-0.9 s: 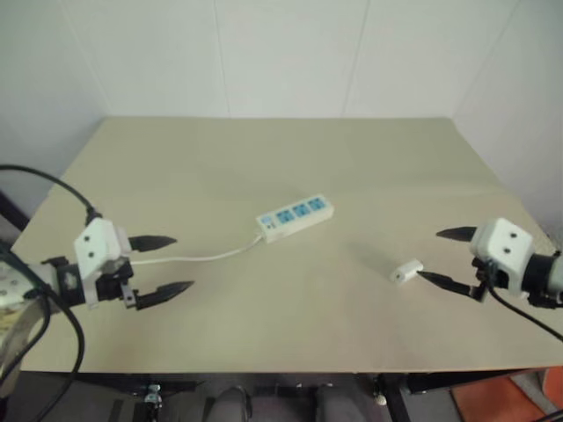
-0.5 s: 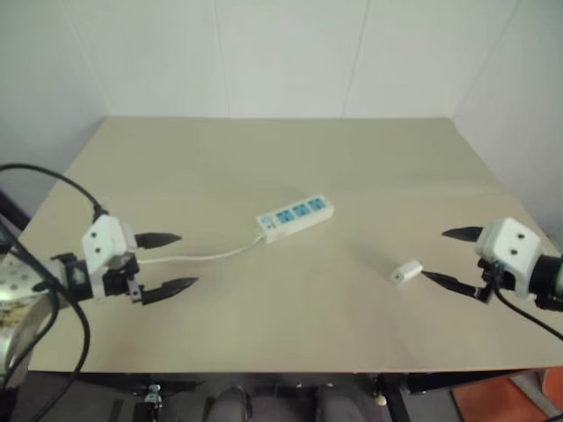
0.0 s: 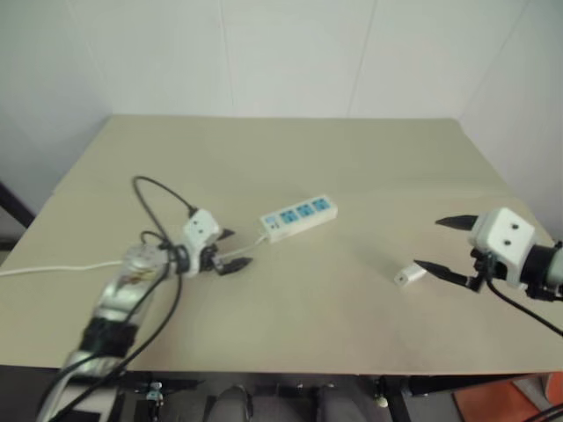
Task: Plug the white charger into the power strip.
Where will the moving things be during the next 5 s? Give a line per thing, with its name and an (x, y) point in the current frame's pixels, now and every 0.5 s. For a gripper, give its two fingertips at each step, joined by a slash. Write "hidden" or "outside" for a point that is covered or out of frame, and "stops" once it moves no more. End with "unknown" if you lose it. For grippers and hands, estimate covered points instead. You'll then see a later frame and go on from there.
white power strip with blue sockets: (298, 218) (295, 220) (295, 252) (296, 284) (296, 284) (296, 285) (296, 287) stops
left gripper: (235, 232)/(253, 259) (254, 238)/(261, 245) (247, 253)/(250, 275) (251, 258)/(254, 297) (276, 256)/(279, 294) (275, 267)/(276, 305) stops
right gripper: (435, 222)/(413, 260) (428, 223)/(407, 262) (423, 223)/(403, 262) (418, 221)/(398, 260) (413, 219)/(394, 258) (410, 217)/(391, 257) (406, 215)/(389, 256) (406, 223)/(398, 264) (399, 246)/(412, 283) (396, 258)/(412, 289) (392, 262)/(402, 280)

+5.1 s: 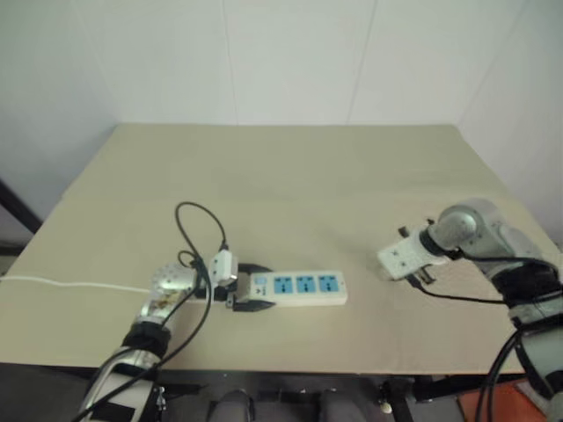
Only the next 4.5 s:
white charger: (396, 271) (324, 215) (296, 262) (287, 267) (285, 273) (288, 277) (292, 279) (289, 280) stops
left gripper: (274, 271)/(276, 304) (277, 271)/(280, 303) (277, 271)/(280, 304) (277, 272)/(280, 305) (277, 272)/(280, 306) (278, 274)/(281, 307) (281, 277)/(283, 310) (277, 278)/(280, 311) (272, 265)/(272, 306) (213, 254)/(214, 299)
right gripper: (391, 263)/(398, 278) (317, 200)/(310, 213) (289, 246)/(283, 259) (279, 253)/(274, 266) (277, 260)/(273, 273) (280, 264)/(276, 279) (285, 267)/(281, 283) (298, 271)/(293, 308) (299, 273)/(296, 309) (398, 237)/(391, 276)

